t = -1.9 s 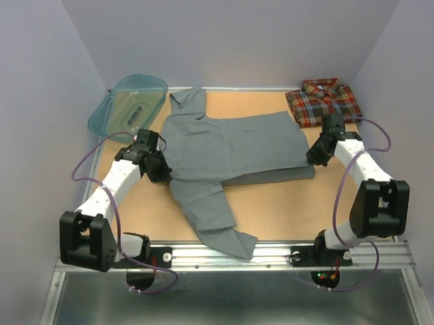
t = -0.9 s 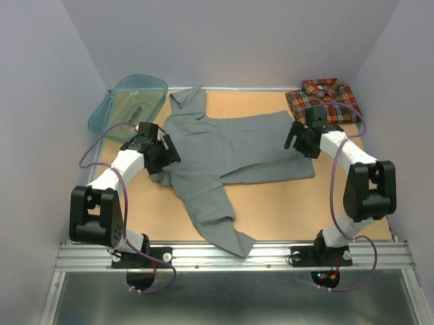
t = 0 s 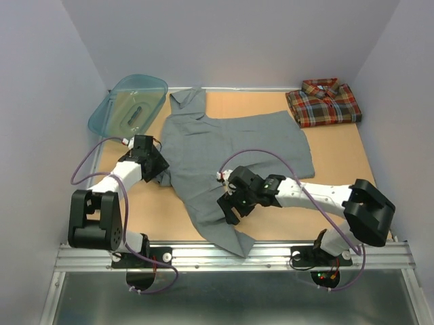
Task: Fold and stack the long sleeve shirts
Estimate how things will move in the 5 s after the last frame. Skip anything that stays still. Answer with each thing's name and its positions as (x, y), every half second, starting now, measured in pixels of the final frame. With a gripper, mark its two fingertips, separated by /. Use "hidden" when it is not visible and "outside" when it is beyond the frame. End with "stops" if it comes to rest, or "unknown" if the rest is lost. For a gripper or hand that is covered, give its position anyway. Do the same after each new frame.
grey long sleeve shirt: (224, 162) (222, 162) (221, 163) (221, 153) (222, 150) (222, 149) (221, 149) (219, 152) (218, 156) (218, 154) (221, 151)
robot's left gripper: (155, 175)/(166, 167) (155, 180)/(163, 173) (140, 176)/(155, 166) (136, 169)/(151, 160) (139, 167)/(154, 158) (151, 174)/(165, 164) (144, 165)/(157, 154) (141, 155)/(156, 146) (155, 164)/(169, 156) (154, 176)/(168, 168) (153, 180)/(167, 172)
robot's right gripper: (227, 223)/(239, 210) (228, 232)/(238, 218) (232, 241)/(235, 235) (219, 199)/(219, 199) (214, 124)/(214, 124) (206, 125)/(206, 125) (206, 149)/(206, 149) (204, 194)/(204, 194) (214, 200)/(214, 200) (208, 180)/(208, 180) (199, 143)/(199, 143)

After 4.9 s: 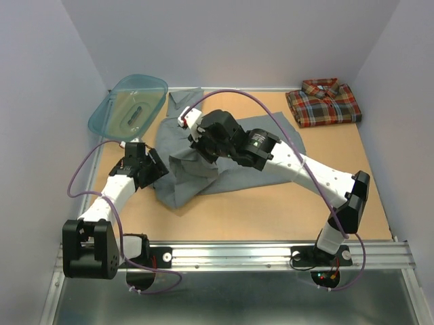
robot's left gripper: (153, 180)/(167, 172) (151, 180)/(165, 171) (157, 172)/(168, 165) (171, 194)/(177, 190) (170, 198)/(173, 195) (169, 200)/(172, 197) (170, 200)/(173, 196) (170, 200)/(173, 196) (168, 200)/(170, 197) stops
robot's right gripper: (199, 148)/(199, 148) (197, 135)/(197, 135) (191, 142)/(191, 142) (194, 151)/(194, 151) (199, 146)/(203, 141) (212, 164)/(221, 153) (204, 186)/(210, 175) (207, 178)/(207, 178) (240, 140)/(240, 140) (273, 150)/(273, 150) (266, 137)/(266, 137)

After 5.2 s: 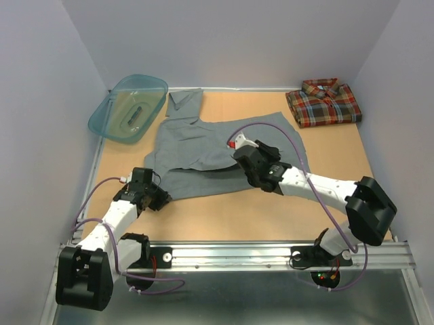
robot's left gripper: (167, 201)/(170, 198) (164, 196)/(171, 187) (158, 180)/(170, 170) (150, 179)/(168, 168) (146, 172)/(164, 164) stops
robot's right gripper: (274, 151)/(278, 147) (275, 158)/(296, 152) (262, 148)/(279, 148) (261, 173)/(275, 173) (272, 177)/(286, 180) (272, 164)/(282, 174) (273, 170)/(280, 181) (274, 172)/(279, 180) (276, 174)/(276, 175) (277, 155)/(277, 155) (276, 150)/(276, 150)

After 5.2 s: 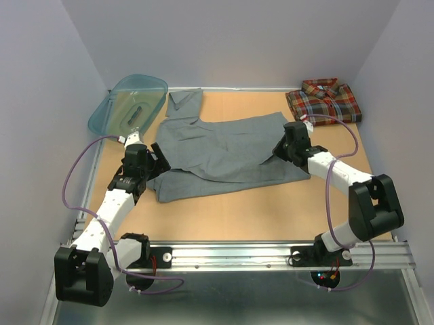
robot's left gripper: (148, 170)/(166, 162) (147, 170)/(165, 162) (151, 170)/(169, 161) (182, 154)/(199, 149) (199, 158)/(213, 156) (200, 156)/(213, 152) (199, 155)/(211, 150) (199, 155)/(211, 149) (192, 145)/(209, 138) (186, 172)/(196, 169) (181, 177)/(191, 172)
robot's right gripper: (276, 149)/(276, 149) (277, 142)/(278, 142) (281, 139)/(292, 145) (278, 151)/(288, 156) (275, 160)/(284, 164) (274, 163)/(280, 165) (284, 163)/(284, 163) (291, 167)/(291, 167) (280, 145)/(291, 150) (224, 139)/(232, 142) (230, 157)/(237, 162)

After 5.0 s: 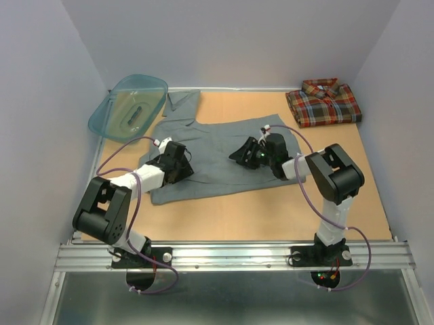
grey long sleeve shirt: (218, 154) (219, 155) (220, 156) (221, 156) (223, 168) stops
robot's left gripper: (181, 177)/(191, 172) (174, 183)/(185, 177) (163, 164)/(180, 155) (167, 177)/(184, 170) (164, 191)/(180, 183) (155, 159)/(173, 151) (156, 138)/(171, 132) (163, 132)/(176, 130) (171, 135)/(173, 135) stops
robot's right gripper: (230, 157)/(237, 162) (257, 152)/(263, 156) (271, 145)/(282, 147) (273, 167)/(285, 169) (283, 195)/(296, 199) (285, 155)/(297, 158) (285, 144)/(297, 147) (284, 142)/(295, 144) (283, 144)/(294, 146) (289, 141)/(298, 142) (288, 140)/(297, 140)

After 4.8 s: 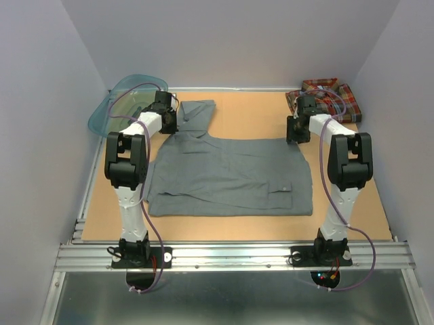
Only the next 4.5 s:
robot's left gripper: (173, 133)/(173, 133) (173, 135)/(173, 135) (170, 132)/(170, 132) (166, 125)/(166, 125) (162, 136)/(162, 136) (160, 149)/(160, 149) (150, 162)/(165, 157) (150, 160)/(166, 154) (157, 138)/(174, 131) (176, 127)/(191, 120)
robot's right gripper: (290, 142)/(299, 142) (287, 139)/(294, 139) (291, 138)/(291, 138) (295, 131)/(295, 131) (300, 139)/(300, 139) (298, 160)/(298, 160) (288, 164)/(296, 167) (283, 152)/(289, 154) (281, 169)/(289, 172) (279, 159)/(292, 164)

